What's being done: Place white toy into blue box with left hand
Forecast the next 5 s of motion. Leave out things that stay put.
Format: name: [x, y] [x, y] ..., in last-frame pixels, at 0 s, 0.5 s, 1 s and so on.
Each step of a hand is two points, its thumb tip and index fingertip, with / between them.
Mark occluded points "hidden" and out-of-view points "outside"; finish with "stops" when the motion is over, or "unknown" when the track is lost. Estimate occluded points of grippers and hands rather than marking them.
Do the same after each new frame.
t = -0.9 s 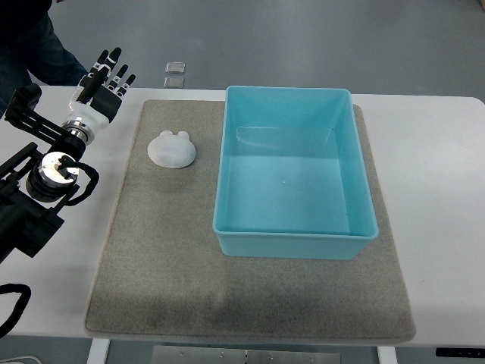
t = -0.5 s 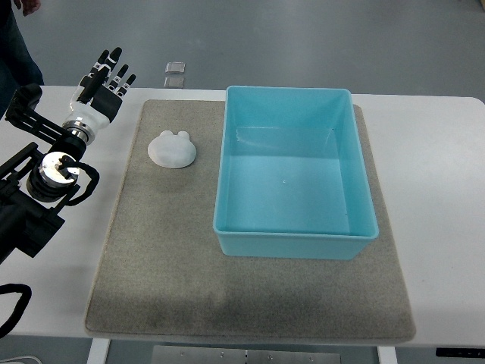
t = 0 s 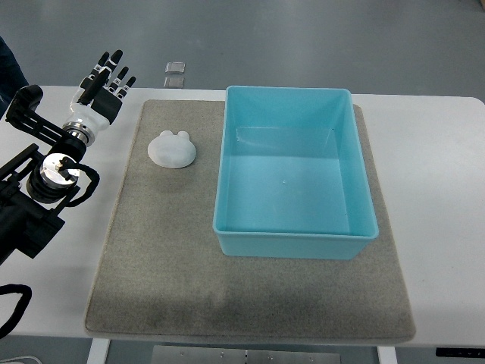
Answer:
white toy: [172, 150] [172, 150] [172, 150] [172, 150] [172, 150] [172, 150] [172, 150] [172, 150] [171, 153] [170, 146] [192, 107]
left robot hand: [120, 52]/[107, 53] [112, 46]/[101, 44] [118, 54]/[106, 43] [131, 71]/[120, 39] [146, 107]/[144, 59] [158, 137]/[169, 82] [163, 153]/[179, 105] [167, 166]/[187, 127] [167, 165]/[183, 137] [168, 153]/[178, 132] [191, 113]/[199, 90]

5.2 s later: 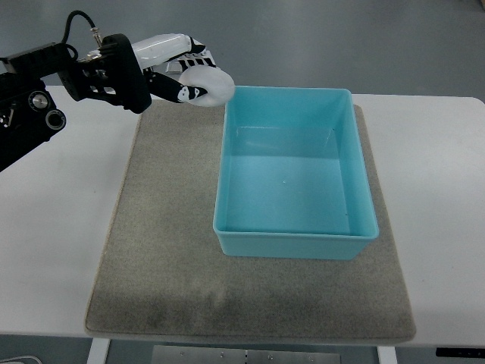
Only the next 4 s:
white toy: [207, 85] [295, 148] [290, 175] [290, 185] stops
left robot hand: [206, 92]/[214, 67] [292, 154]/[306, 130] [278, 185]/[306, 153] [271, 172]/[306, 113] [257, 100]/[263, 34] [195, 51]/[172, 14] [167, 39]/[146, 20] [134, 34]/[127, 32] [126, 40]/[120, 40]

